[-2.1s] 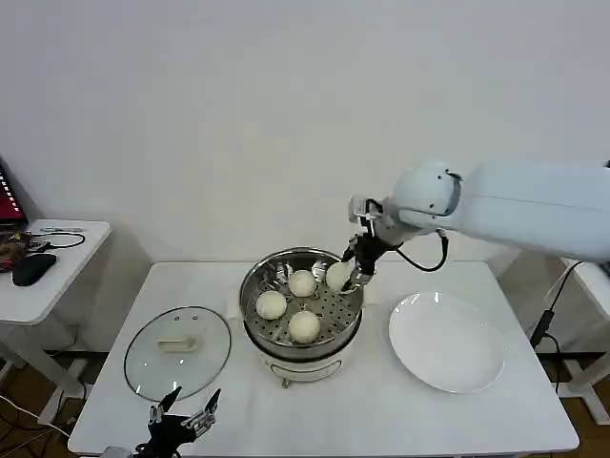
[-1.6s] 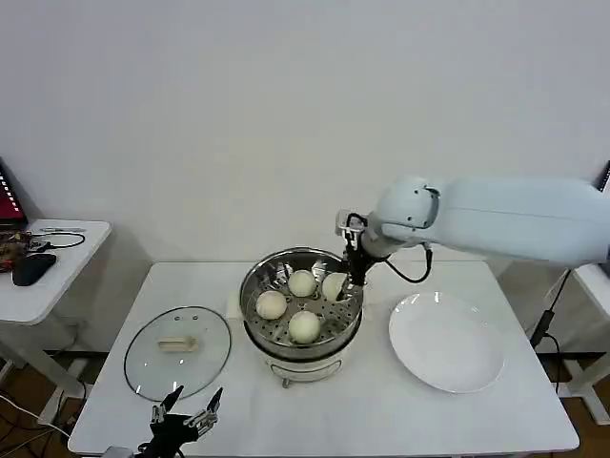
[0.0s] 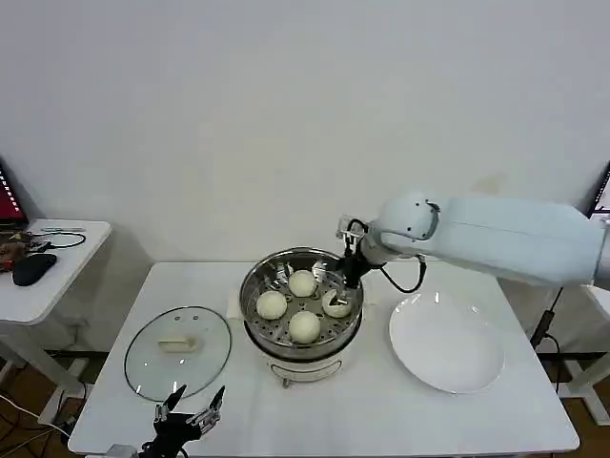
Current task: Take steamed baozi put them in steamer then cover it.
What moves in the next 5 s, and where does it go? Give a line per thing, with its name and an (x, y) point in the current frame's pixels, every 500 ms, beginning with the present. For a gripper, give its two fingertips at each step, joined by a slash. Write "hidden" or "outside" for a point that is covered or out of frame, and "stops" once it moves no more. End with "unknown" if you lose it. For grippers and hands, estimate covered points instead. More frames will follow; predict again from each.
robot's left gripper: (188, 380)/(222, 381) (181, 373)/(216, 373) (166, 358)/(202, 356) (150, 346)/(187, 345) (147, 345)/(184, 347) (135, 350)/(172, 358) (140, 342)/(167, 363) (145, 352)/(159, 374) (152, 348)/(161, 369) (160, 338)/(168, 358) (166, 329)/(174, 349)
robot's right gripper: (325, 301)/(330, 272) (323, 267)/(336, 239) (352, 226)/(375, 203) (408, 231)/(441, 217) (450, 277)/(486, 270) (473, 296)/(509, 292) (481, 304)/(517, 301) (479, 310)/(515, 307) (477, 317)/(512, 314) (471, 322)/(506, 318) (469, 324)/(504, 319)

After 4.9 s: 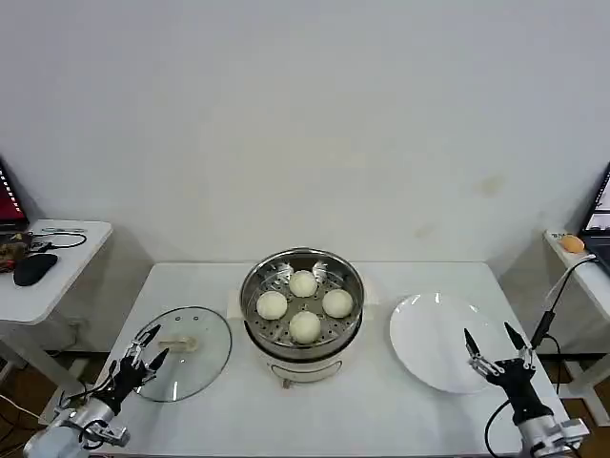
glass lid with cream handle: (178, 353) (178, 353) (178, 353) (178, 353) (171, 345) (163, 335) (154, 325) (150, 303) (156, 286) (175, 280) (201, 279)
robot's left gripper: (165, 330)/(172, 350) (171, 326)/(179, 346) (177, 324)/(183, 342) (183, 331)/(184, 336) (184, 335)/(184, 336) (173, 324)/(173, 324) (161, 306)/(161, 306) (155, 283)/(155, 283) (162, 260)/(162, 260) (184, 253)/(184, 253) (210, 253)/(210, 253)
robot's right gripper: (470, 324)/(505, 319) (468, 326)/(503, 321) (467, 330)/(502, 324) (467, 333)/(502, 327) (470, 333)/(506, 327) (469, 333)/(504, 327) (467, 334)/(502, 327) (465, 334)/(500, 327) (464, 335)/(499, 328) stops

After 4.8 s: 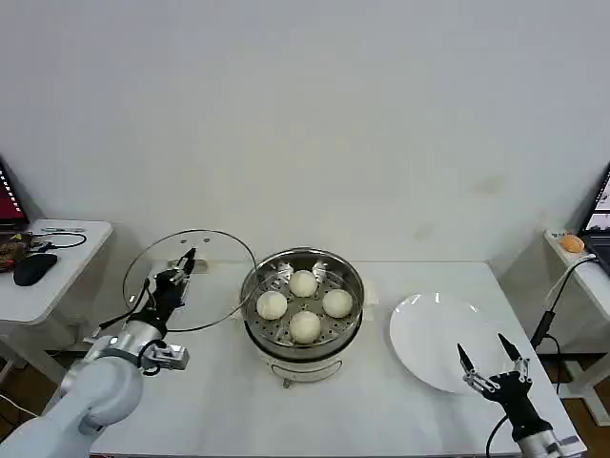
glass lid with cream handle: (190, 280) (217, 278) (247, 281) (264, 284) (277, 285) (286, 285) (291, 288) (297, 292) (300, 295) stops
robot's left gripper: (200, 254)/(200, 254) (227, 251)/(227, 251) (256, 256)/(256, 256) (274, 260)/(274, 260) (288, 262)/(288, 262) (298, 262)/(298, 262) (302, 263)/(302, 263) (309, 266)/(309, 266) (312, 268)/(312, 268) (314, 271)/(314, 271) (315, 272)/(315, 272)

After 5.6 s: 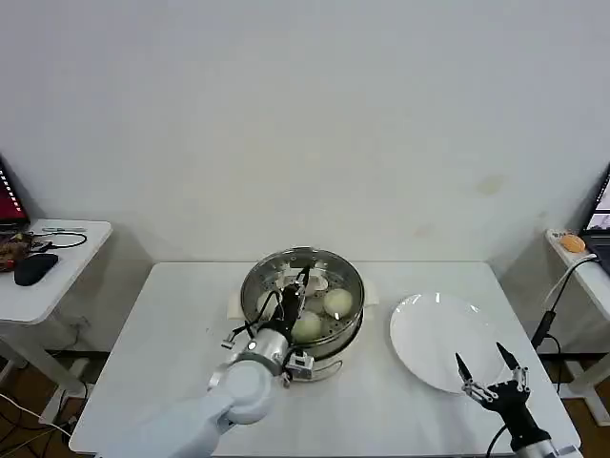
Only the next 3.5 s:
robot's left gripper: (314, 259)/(314, 283) (304, 255)/(307, 280) (284, 257)/(292, 284) (234, 253)/(262, 281) (172, 276)/(208, 288) (148, 309)/(182, 314) (164, 332)/(196, 336) (176, 342)/(207, 346)
robot's right gripper: (460, 348)/(495, 339) (461, 349)/(496, 340) (461, 350)/(496, 341) (462, 343)/(497, 334) (469, 339)/(504, 331) (473, 346)/(508, 340) (475, 351)/(510, 347) (475, 354)/(510, 350)

